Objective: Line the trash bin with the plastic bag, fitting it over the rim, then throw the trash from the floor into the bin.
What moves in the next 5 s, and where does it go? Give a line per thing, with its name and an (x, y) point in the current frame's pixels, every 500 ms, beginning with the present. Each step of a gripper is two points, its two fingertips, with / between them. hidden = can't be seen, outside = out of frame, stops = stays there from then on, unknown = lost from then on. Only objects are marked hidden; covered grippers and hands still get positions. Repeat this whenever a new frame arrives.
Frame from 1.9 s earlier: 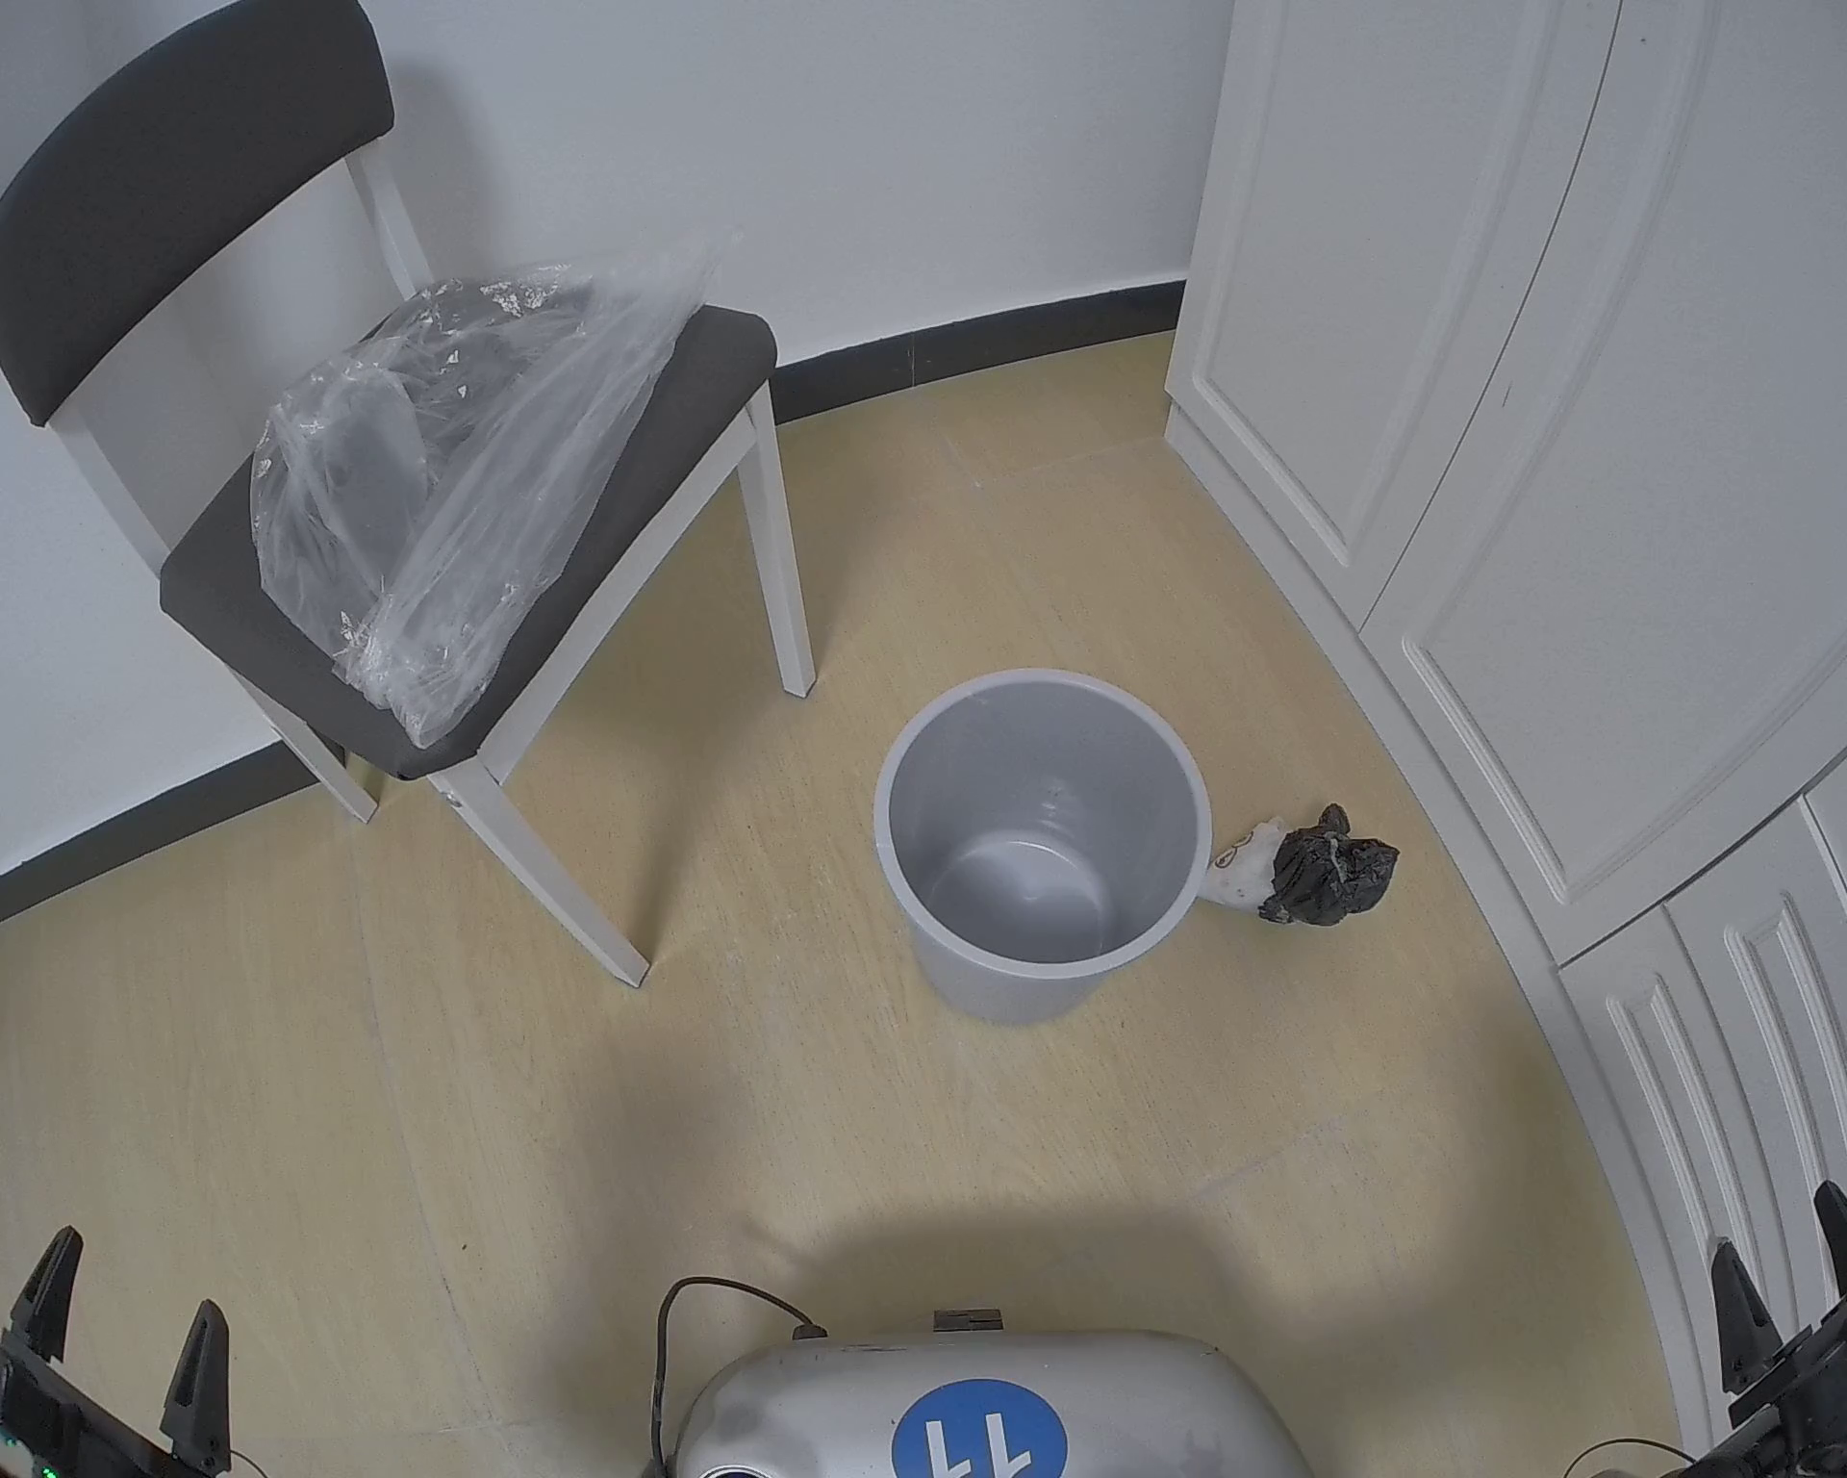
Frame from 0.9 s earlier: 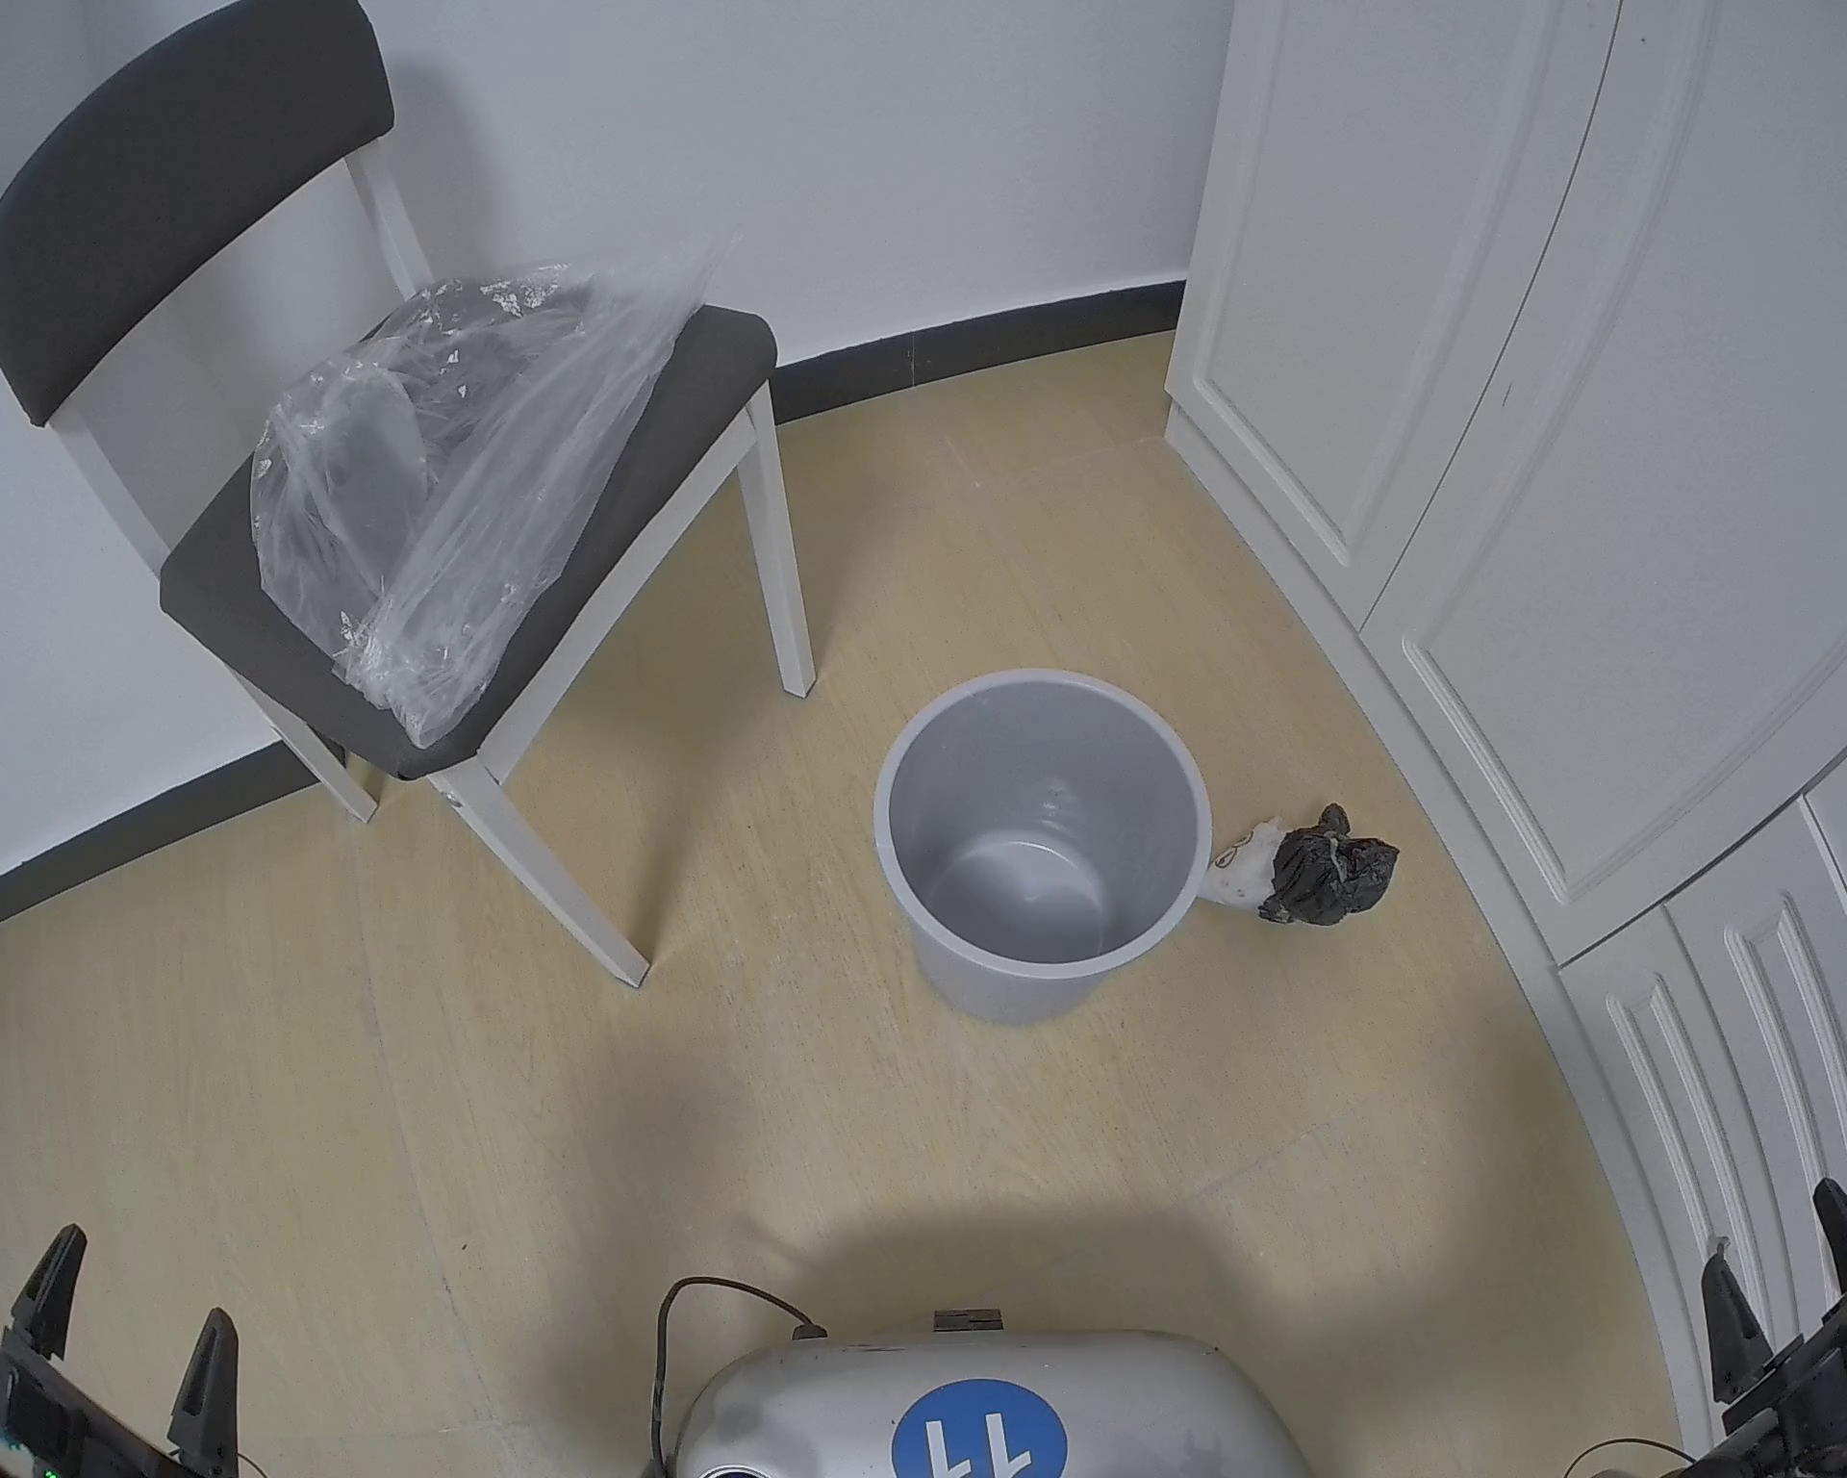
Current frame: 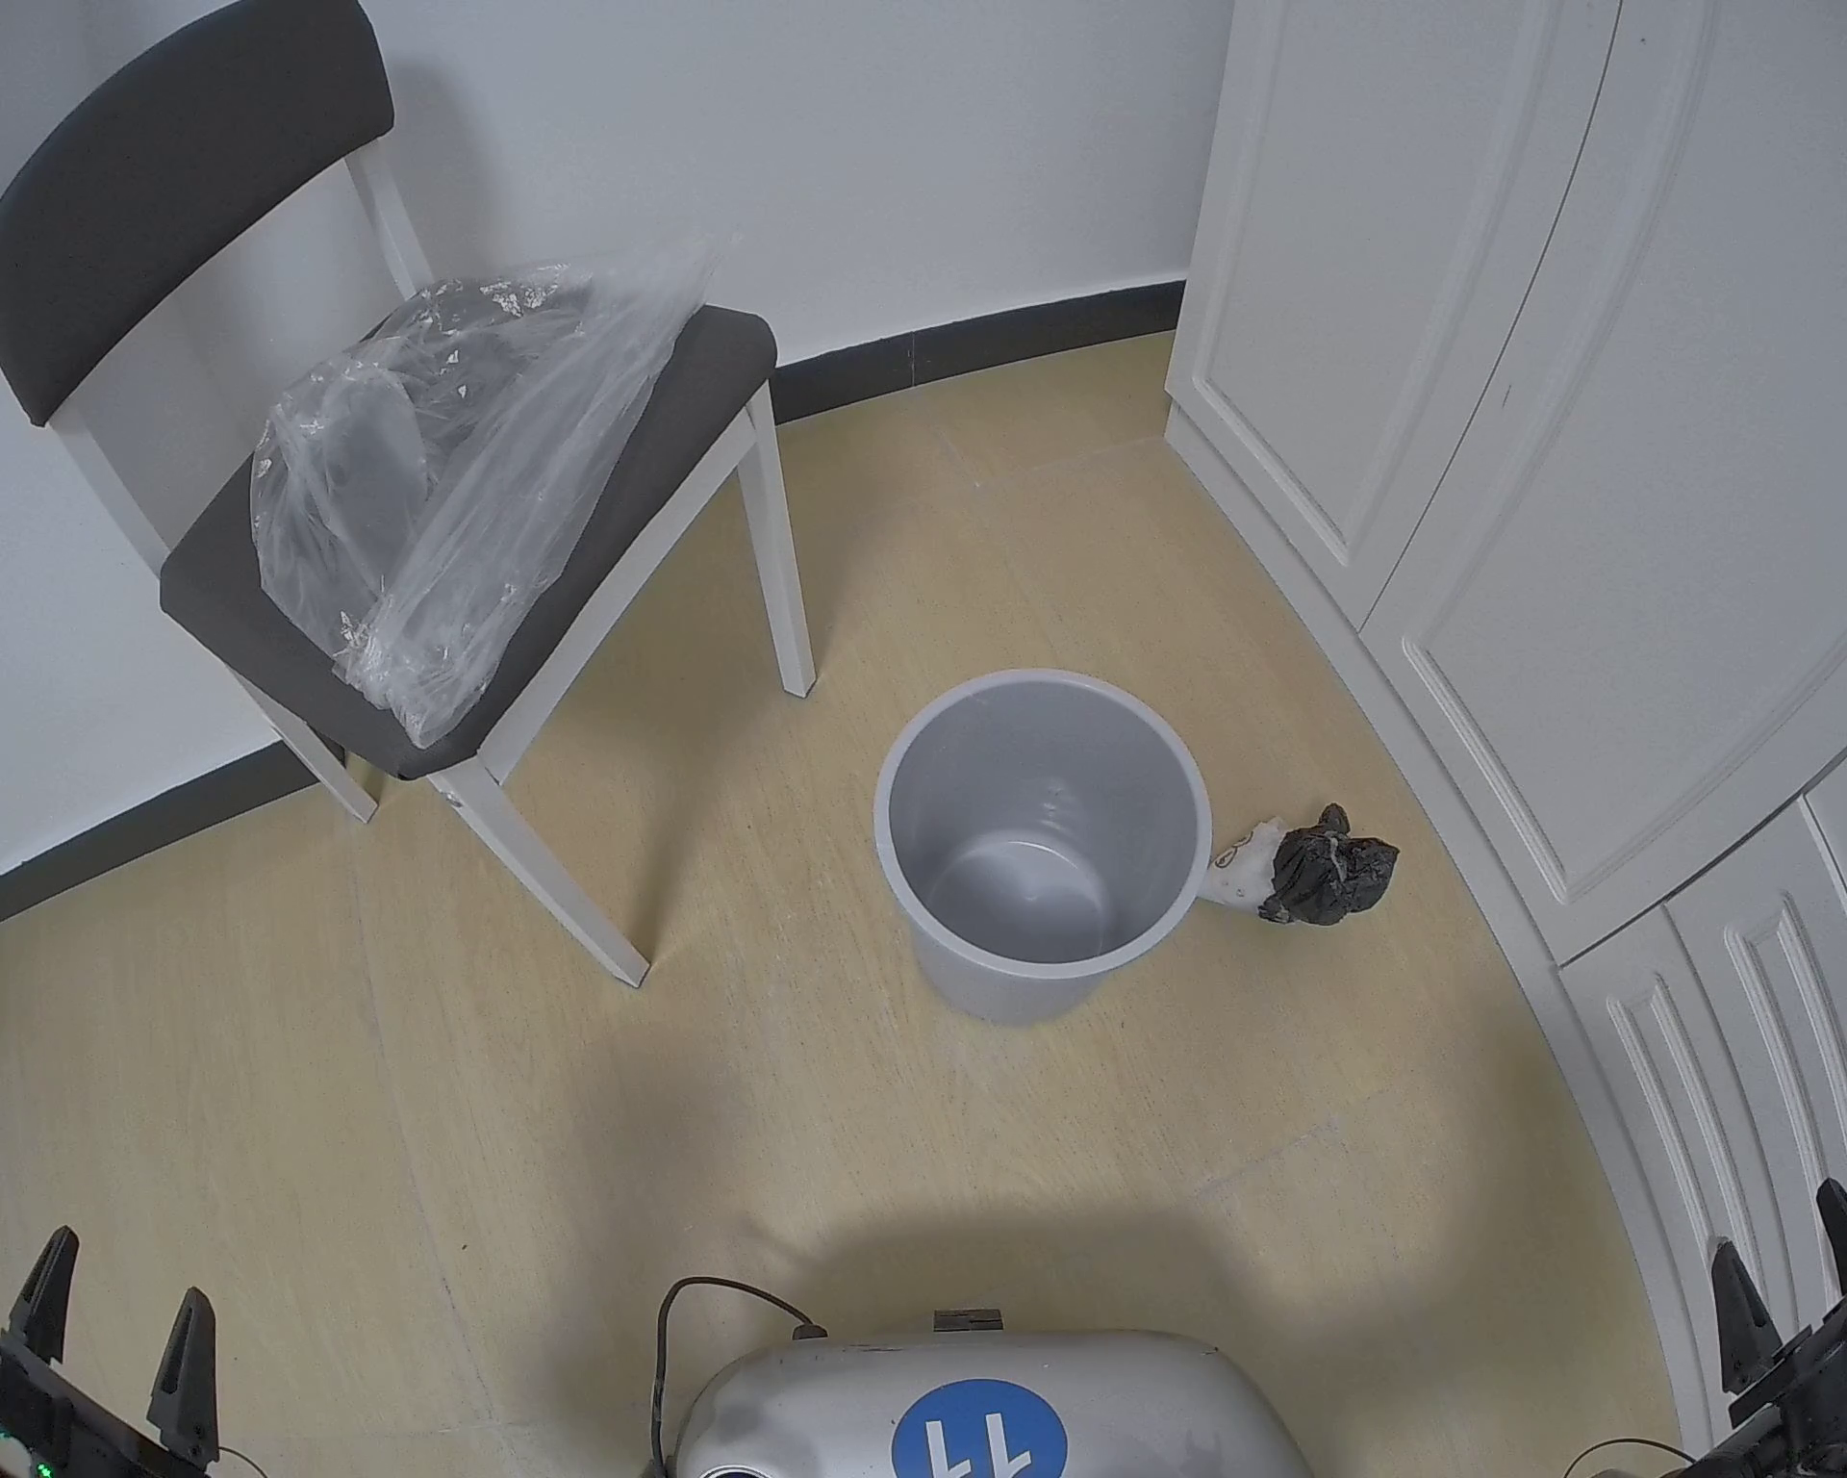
clear plastic bag: (459, 473) (459, 473) (459, 473) (459, 473) (459, 473) (459, 473) (459, 473) (459, 473) (445, 457) (437, 450) (432, 446)
robot's left gripper: (76, 1237)/(200, 1294) outside/(130, 1254) (8, 1158)/(126, 1250) (1, 1102)/(118, 1213) (41, 1014)/(171, 1113) (108, 773)/(257, 847) (319, 678)/(496, 768) (369, 622)/(538, 692) (267, 622)/(425, 674) (197, 621)/(346, 663) (203, 650)/(351, 695)
robot's right gripper: (1728, 1249)/(1823, 1189) (1731, 1245)/(1828, 1184) outside outside outside (1845, 668)/outside (1829, 667)/outside (1840, 648)/outside outside outside outside

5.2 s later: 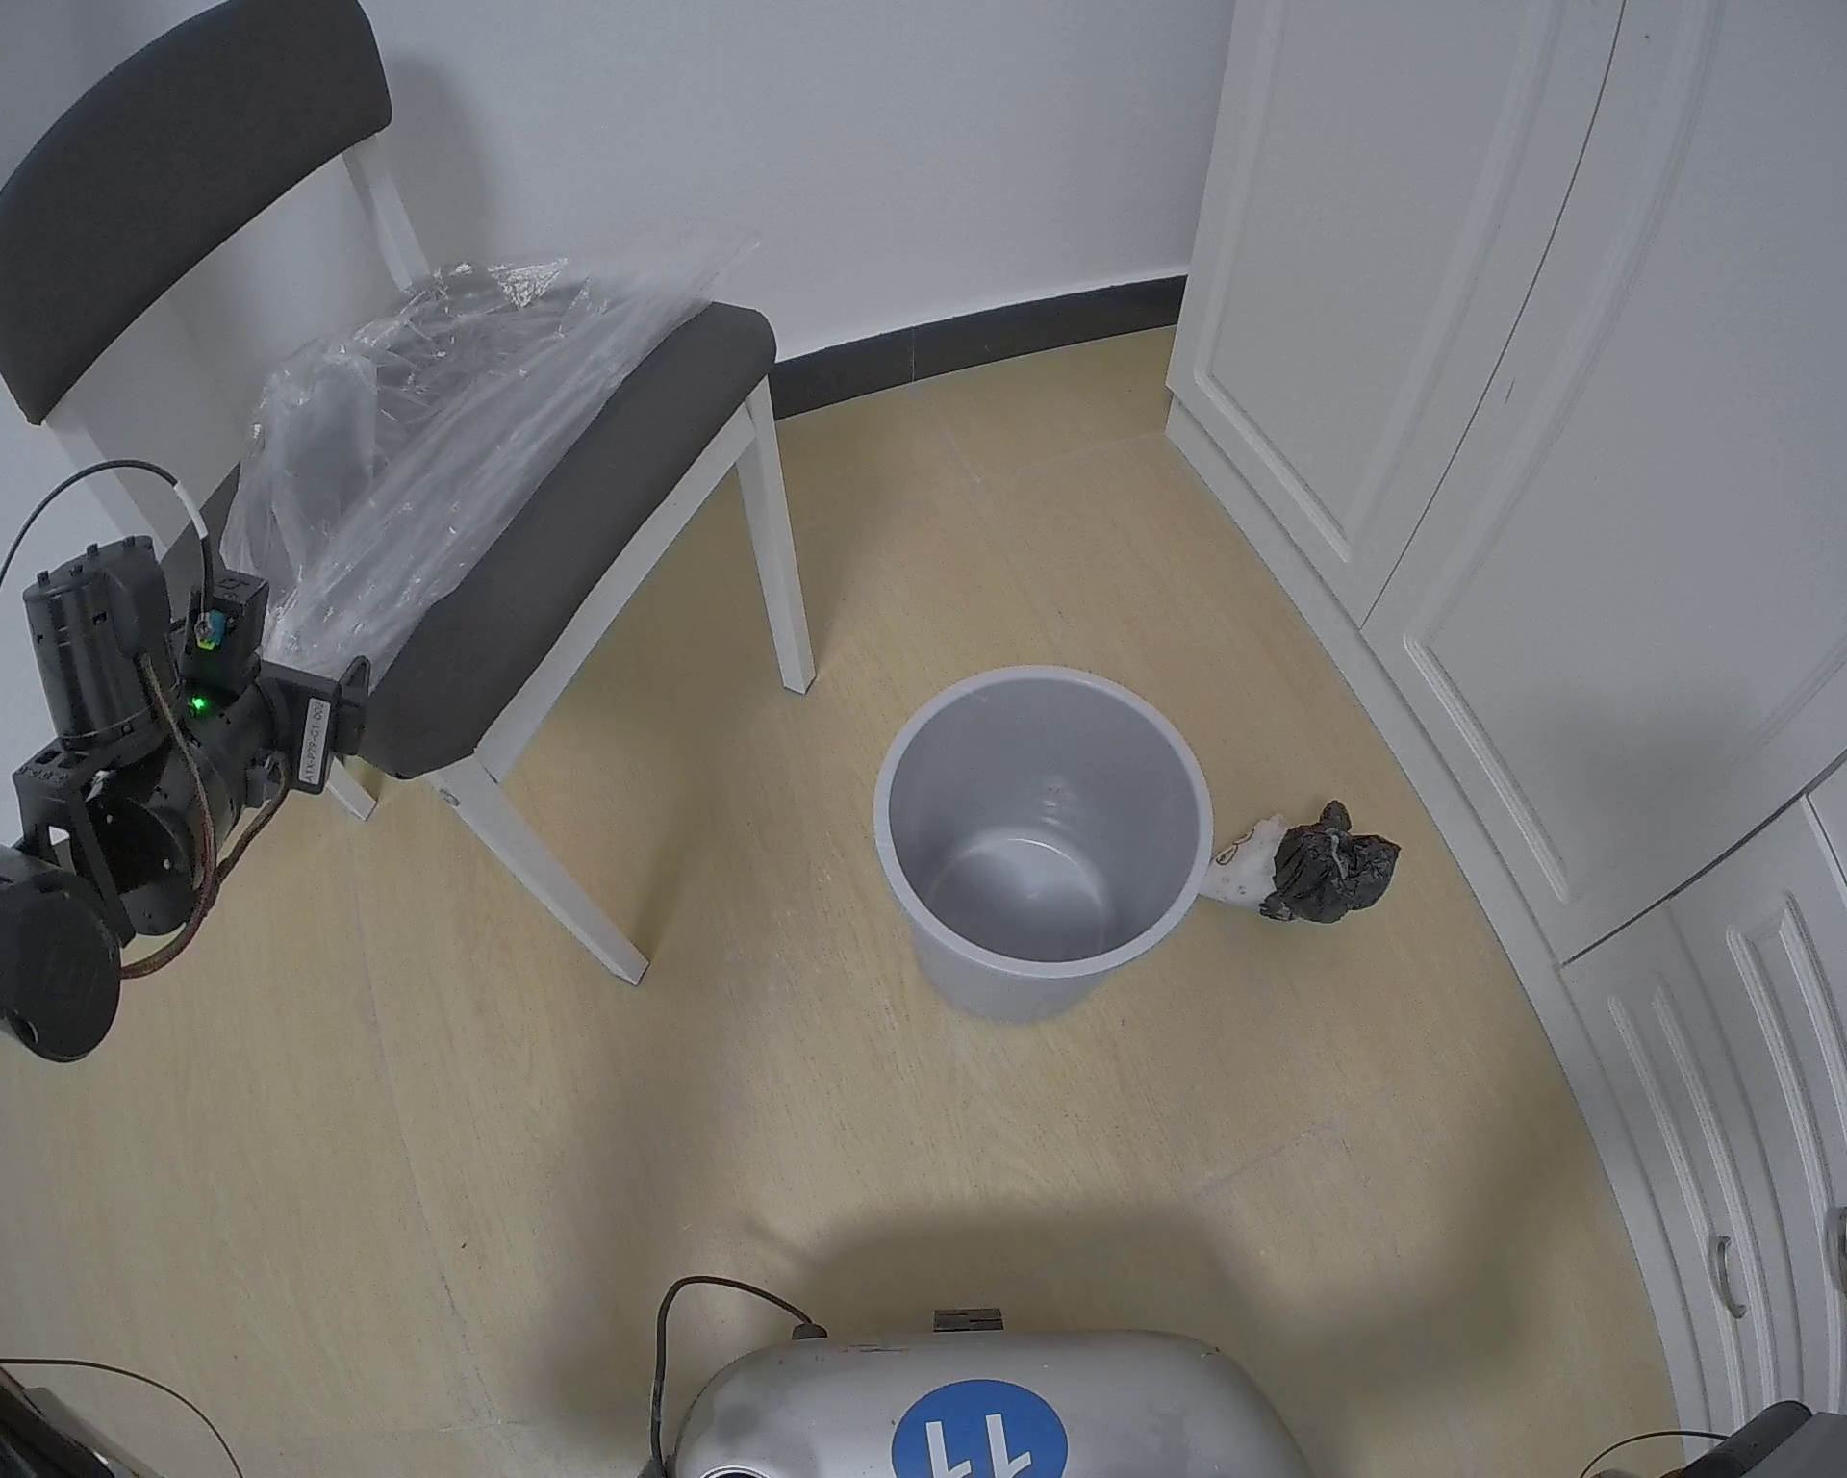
clear plastic bag: (430, 445) (432, 434) (430, 430) (424, 427) (421, 416) (421, 396) (420, 404) (419, 406) (419, 395) (419, 384) (424, 410)
robot's left gripper: (212, 628)/(360, 670) (252, 572)/(399, 618) (216, 576)/(356, 634) (201, 579)/(337, 636) (187, 504)/(324, 552) (173, 485)/(308, 525) (188, 567)/(318, 616) (161, 548)/(288, 592) (152, 504)/(276, 540) (225, 522)/(232, 524) (292, 576)/(300, 576)

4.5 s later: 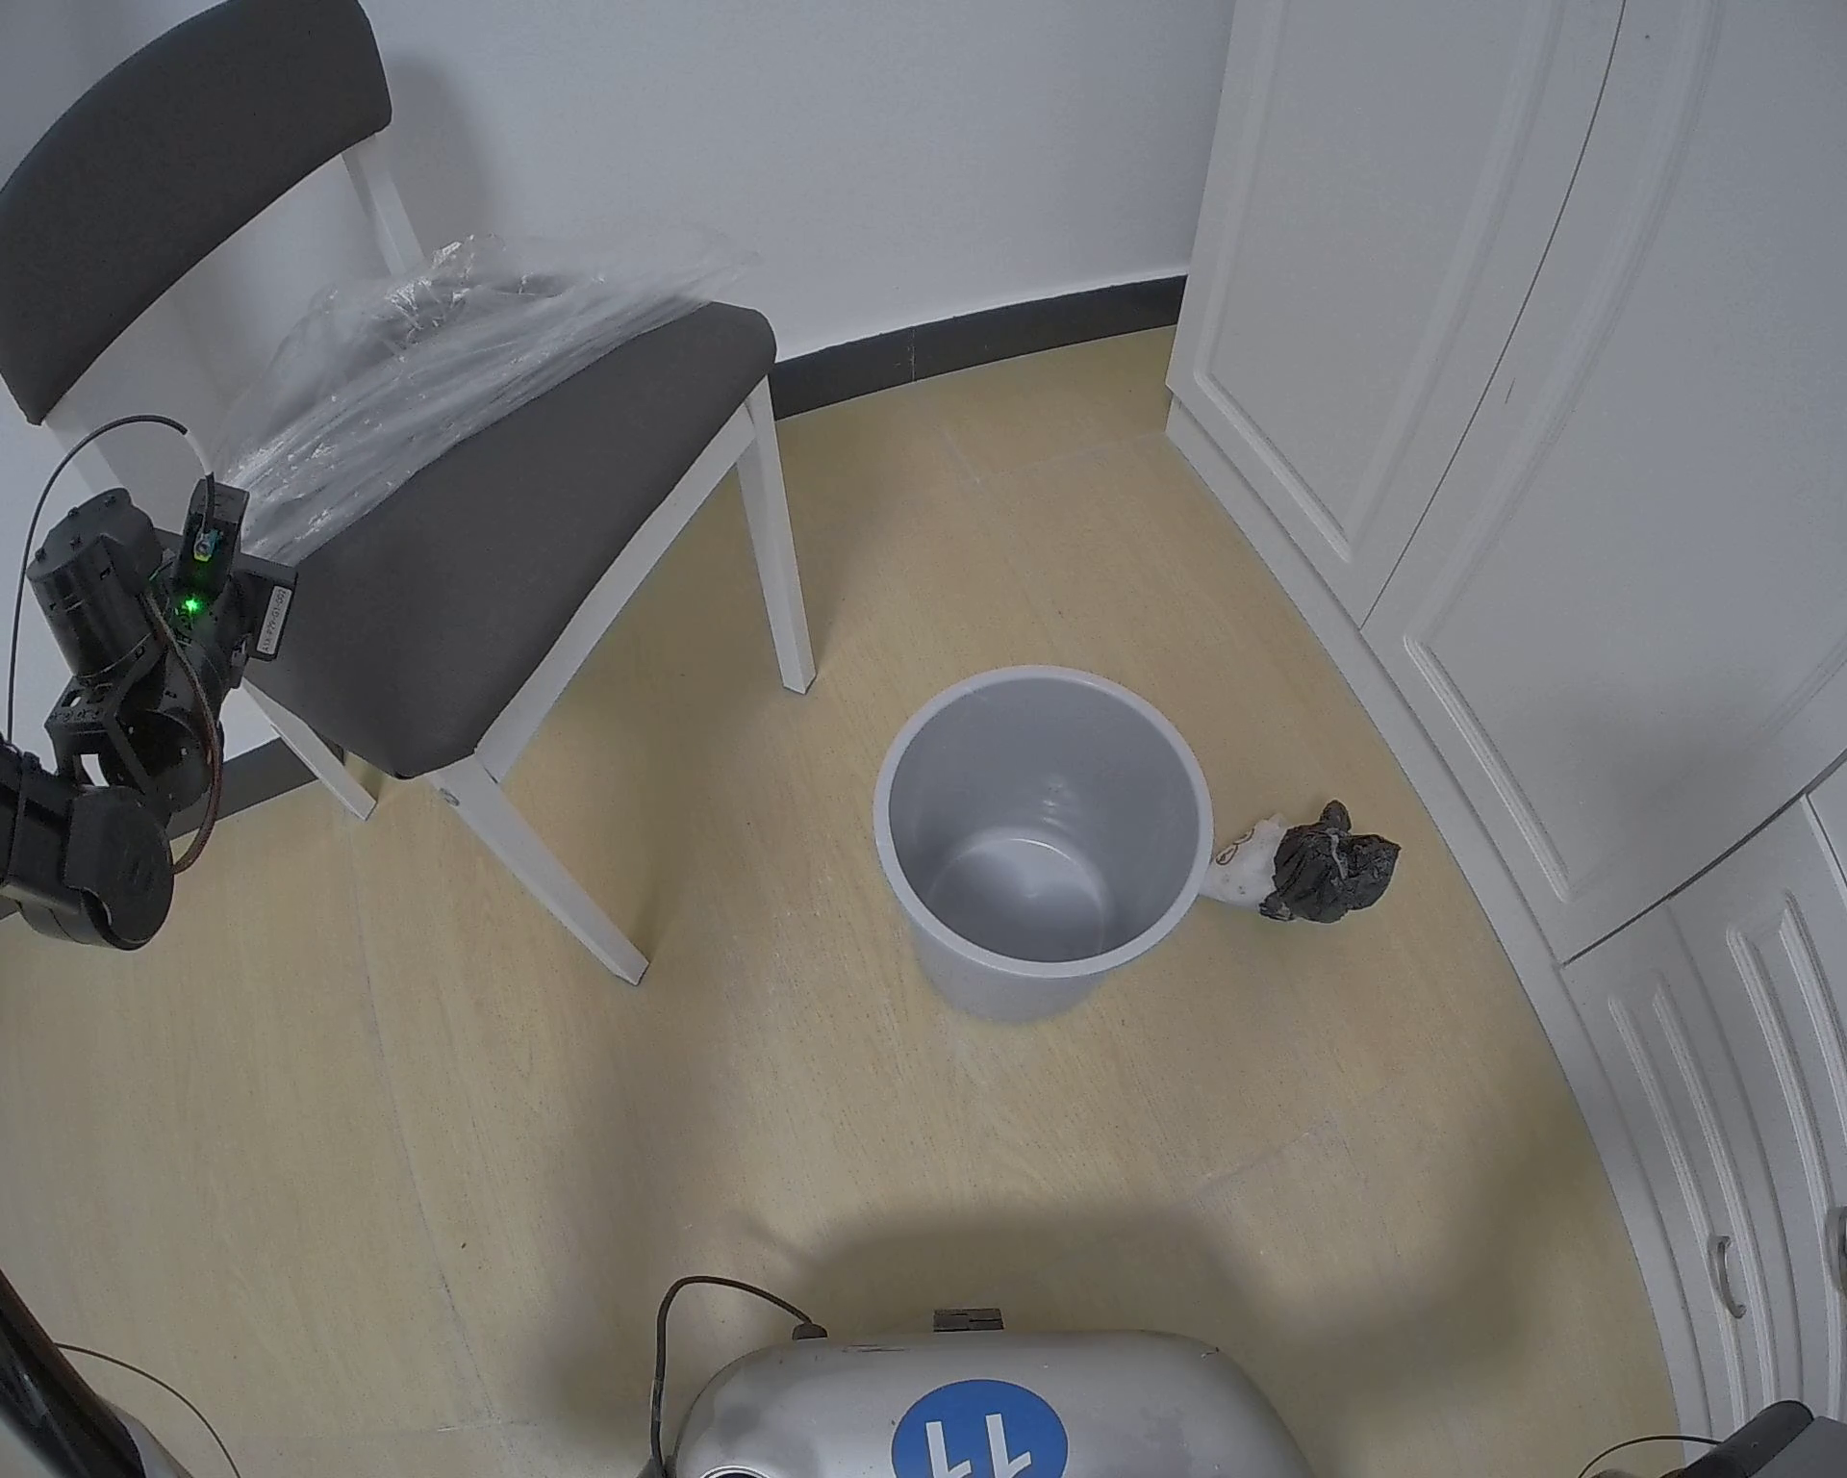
clear plastic bag: (419, 384) (424, 410) (453, 436) (502, 450) (576, 461) (653, 492) (731, 547) (856, 643) (953, 798) (1025, 891) (1015, 971)
robot's left gripper: (225, 522)/(232, 524) (292, 576)/(300, 576) (409, 554)/(418, 553) (519, 501)/(530, 499) (615, 427)/(627, 424) (697, 368)/(711, 364) (777, 396)/(792, 391) (844, 411)/(862, 407) (881, 509)/(899, 507) (968, 673)/(990, 681) (962, 762)/(985, 776)
robot's right gripper: outside outside (1789, 639)/outside (1479, 722)/(1603, 752) (1373, 818)/(1510, 823) (1355, 796)/(1491, 814) (1329, 788)/(1460, 826) (1312, 810)/(1446, 845) (1416, 782)/(1531, 824) (1439, 790)/(1550, 832) (1414, 801)/(1517, 855)

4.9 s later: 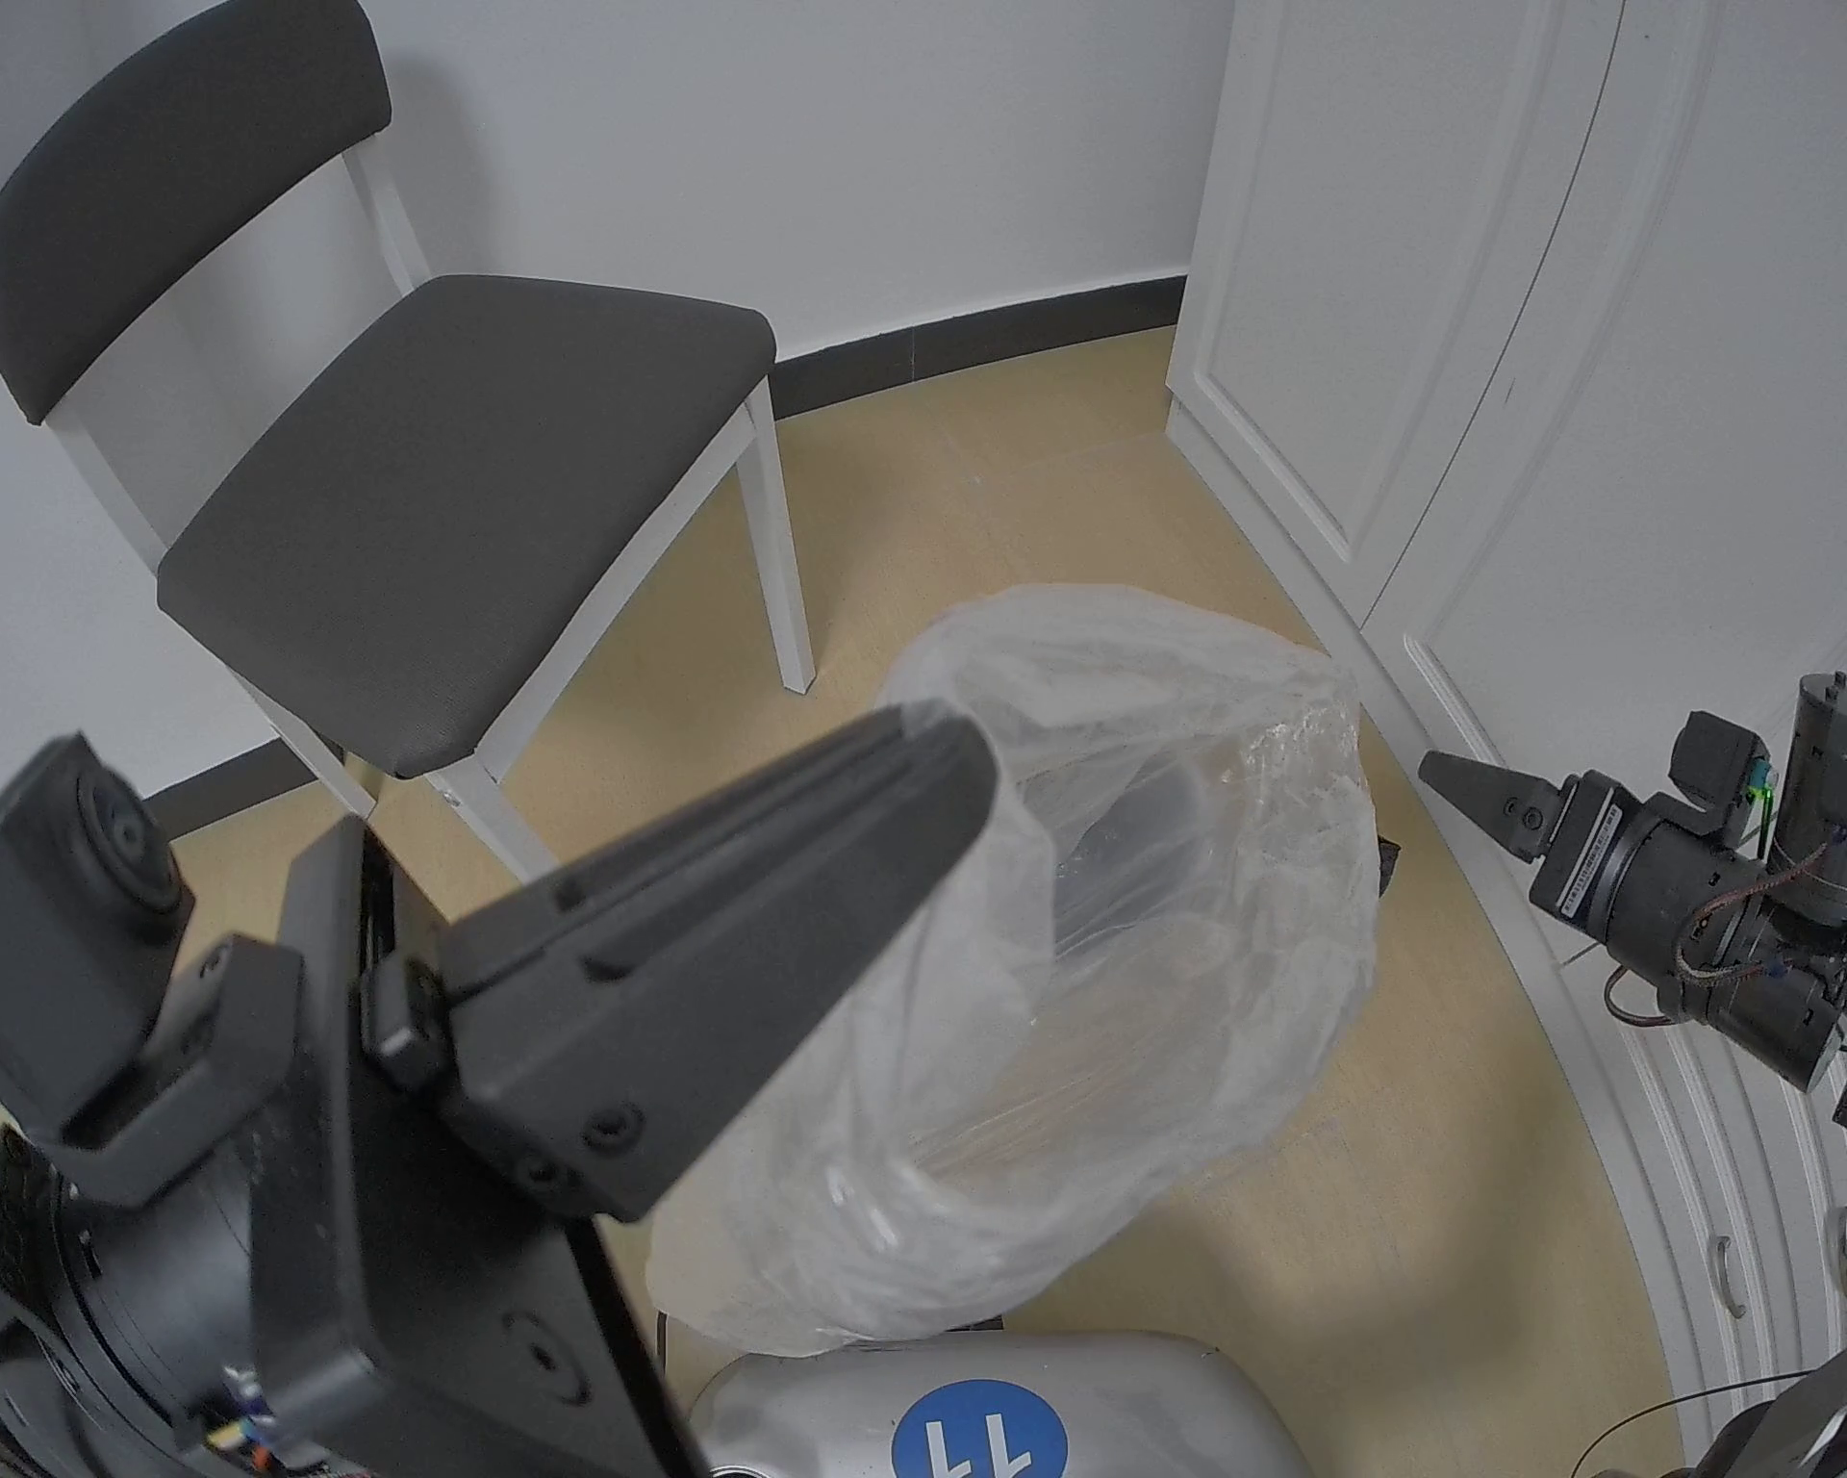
clear plastic bag: (1027, 970) (967, 976) (961, 1042) (981, 1089) (996, 1114) (996, 1108) (1048, 1097) (1108, 1065) (1165, 1029) (1215, 1005) (1199, 1005)
robot's left gripper: (966, 766)/(989, 779) (920, 686)/(944, 700) (894, 712)/(921, 733) (900, 799)/(928, 830) (898, 815)/(927, 850) (900, 821)/(929, 856) (990, 937)/(1019, 968) (1015, 970)/(1035, 987) (998, 1018)/(1016, 1034) (936, 1077)/(950, 1090) (885, 1048)/(897, 1061)
robot's right gripper: (1430, 769)/(1532, 831) (1353, 904)/(1464, 940) (1318, 909)/(1418, 946) (1325, 900)/(1389, 919) (1322, 977)/(1390, 980) (1351, 971)/(1387, 973) (1371, 953)/(1375, 954) (1398, 888)/(1402, 890) (1499, 842)/(1504, 845) (1554, 757)/(1559, 760) (1574, 816)/(1579, 817)

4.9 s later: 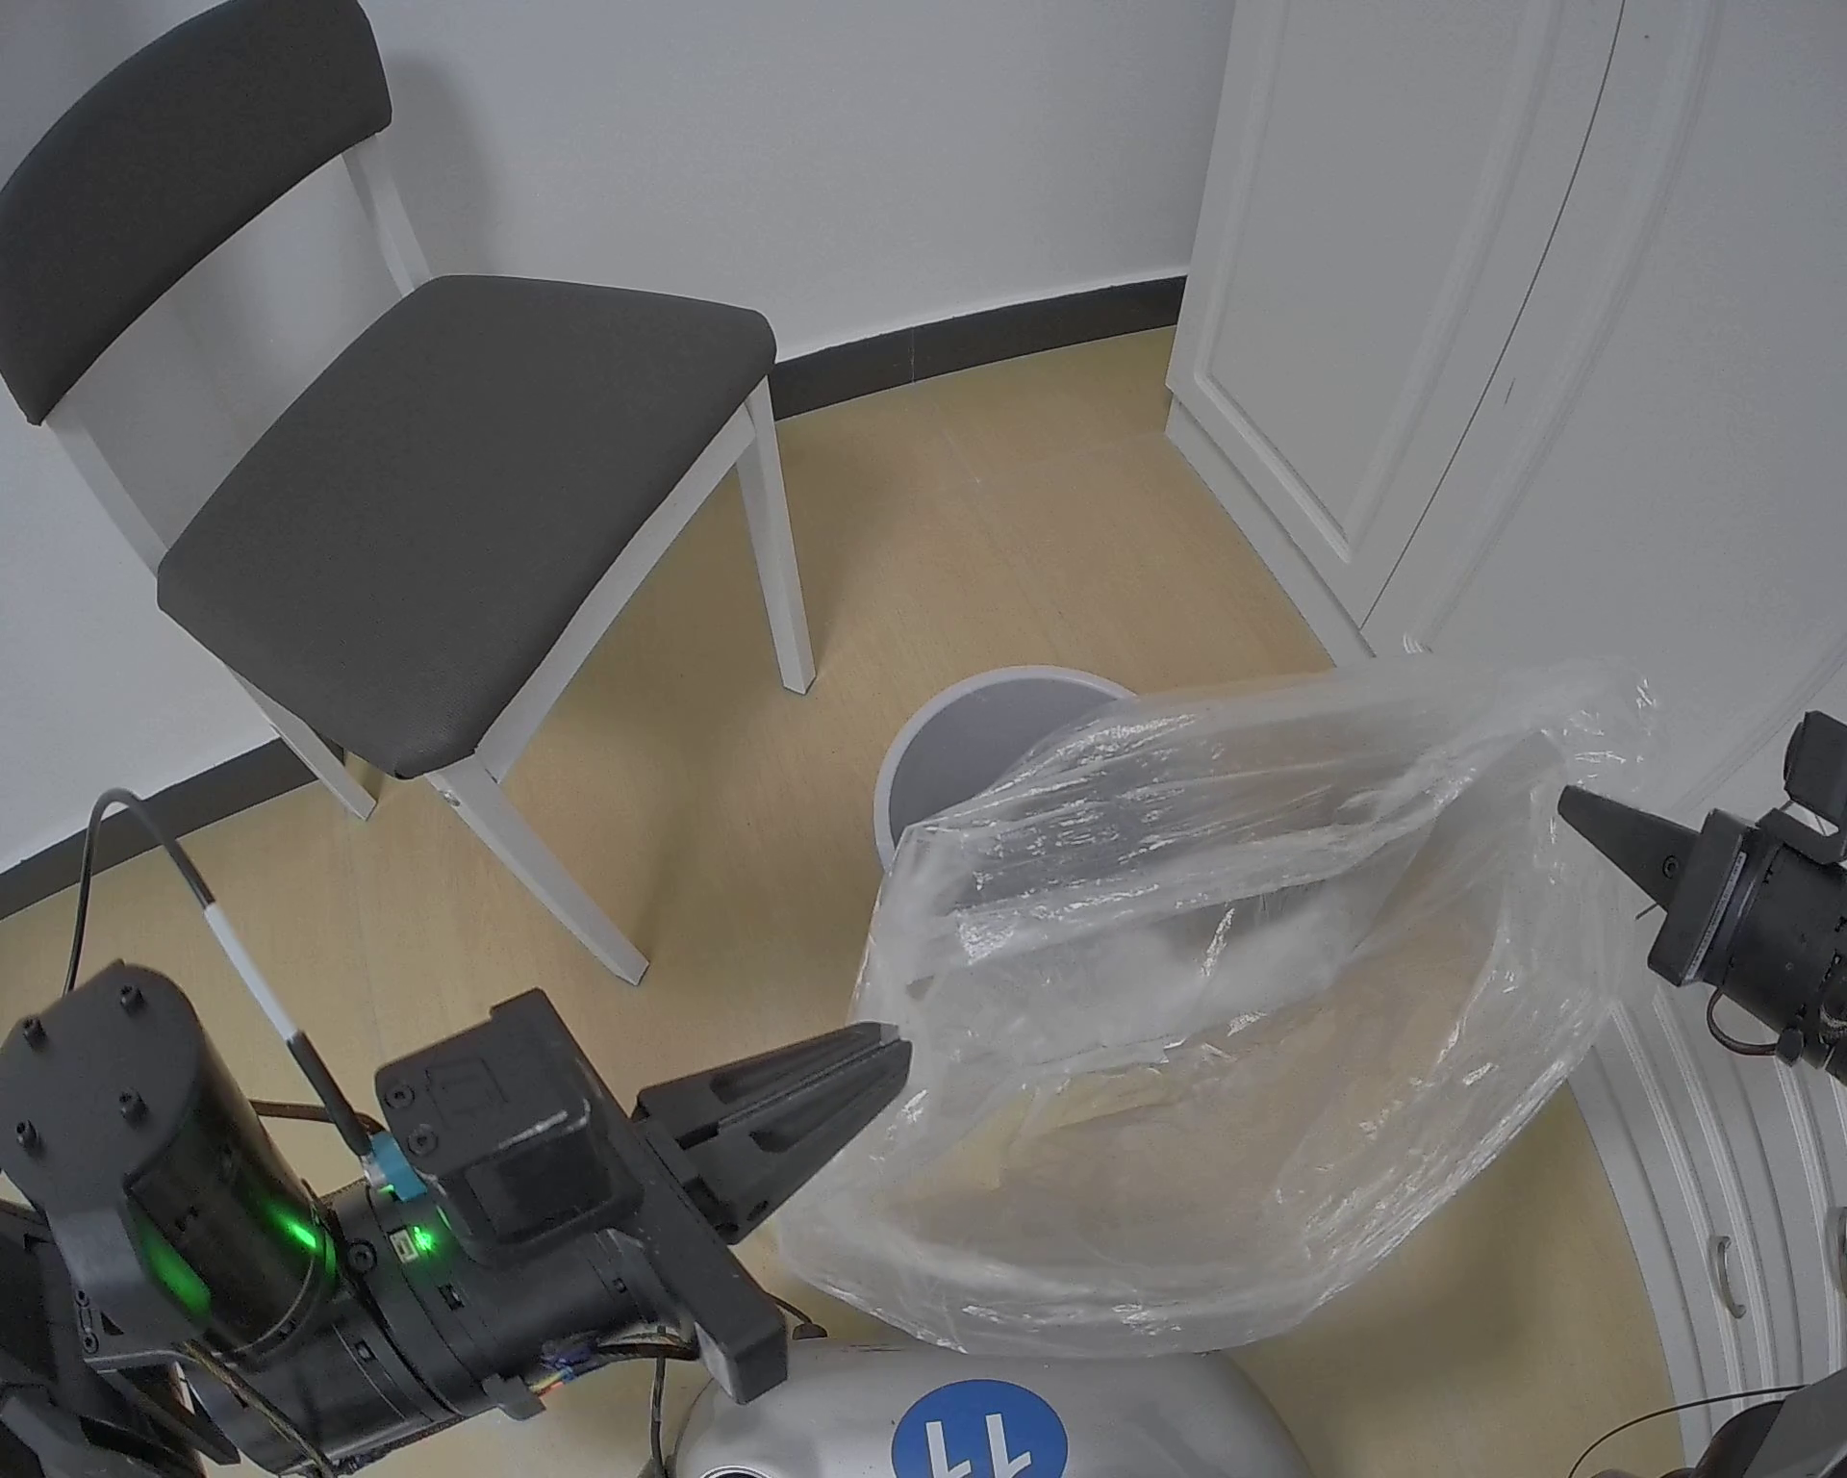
clear plastic bag: (1204, 1007) (1183, 997) (1163, 986) (1134, 952) (1118, 931) (1117, 932) (1117, 935) (1218, 909) (1220, 821) (1179, 773) (1130, 777)
robot's left gripper: (892, 1052)/(905, 1064) (797, 962)/(809, 973) (724, 901)/(736, 910) (657, 835)/(668, 843) (628, 807)/(638, 815) (619, 801)/(630, 808) (636, 805)/(647, 813) (851, 710)/(864, 718) (985, 646)/(998, 652) (1032, 590)/(1046, 594) (1033, 583)/(1046, 587)
robot's right gripper: (1569, 802)/(1574, 803) (1594, 892)/(1600, 889) (1622, 951)/(1628, 947) (1641, 955)/(1647, 950) (1660, 946)/(1666, 941) (1682, 944)/(1688, 939) (1682, 938)/(1688, 933) (1646, 851)/(1652, 846) (1528, 695)/(1534, 694) (1370, 638)/(1376, 639) (1254, 690)/(1260, 692)

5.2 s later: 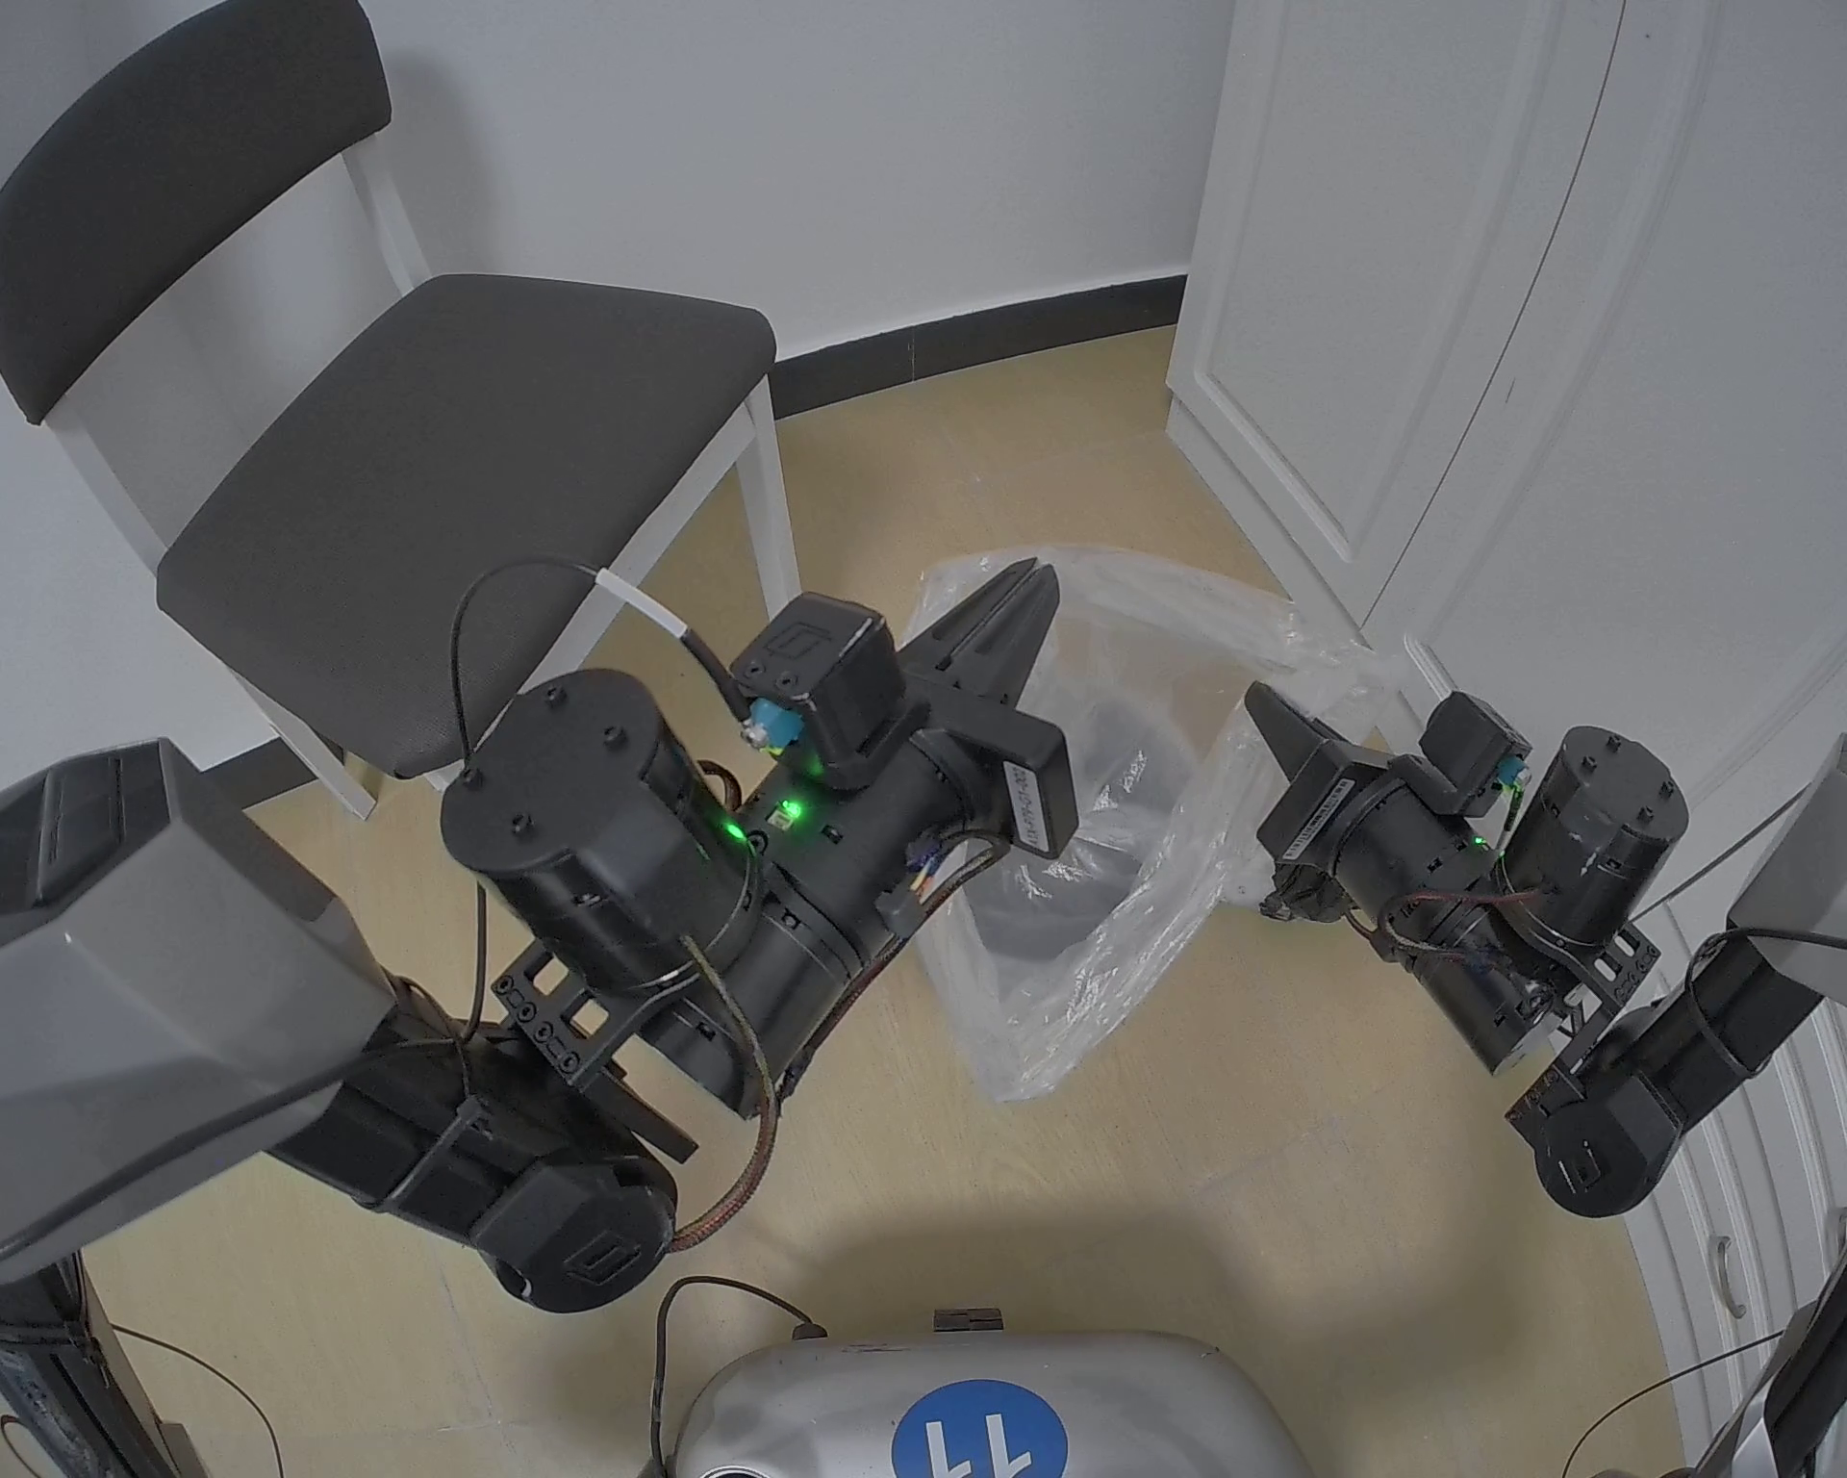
clear plastic bag: (1117, 785) (1160, 800) (1186, 797) (1155, 782) (1121, 782) (1085, 791) (1049, 801) (1046, 814) (1057, 829) (1086, 847) (1091, 863)
robot's left gripper: (1035, 587)/(1048, 591) (1094, 614)/(1105, 616) (1110, 592)/(1120, 592) (1094, 567)/(1102, 567) (942, 559)/(949, 559) (896, 616)/(904, 616) (896, 646)/(904, 648) (888, 695)/(897, 697) (912, 746)/(920, 748) (880, 809)/(888, 812) (873, 805)/(881, 807)
robot's right gripper: (1259, 694)/(1265, 696) (1323, 701)/(1328, 703) (1375, 701)/(1380, 702) (1393, 690)/(1398, 692) (1310, 731)/(1316, 732) (1253, 728)/(1259, 730) (1217, 682)/(1223, 685) (1165, 686)/(1170, 689) (1229, 721)/(1234, 723) (1324, 856)/(1330, 855) (1313, 912)/(1319, 910)

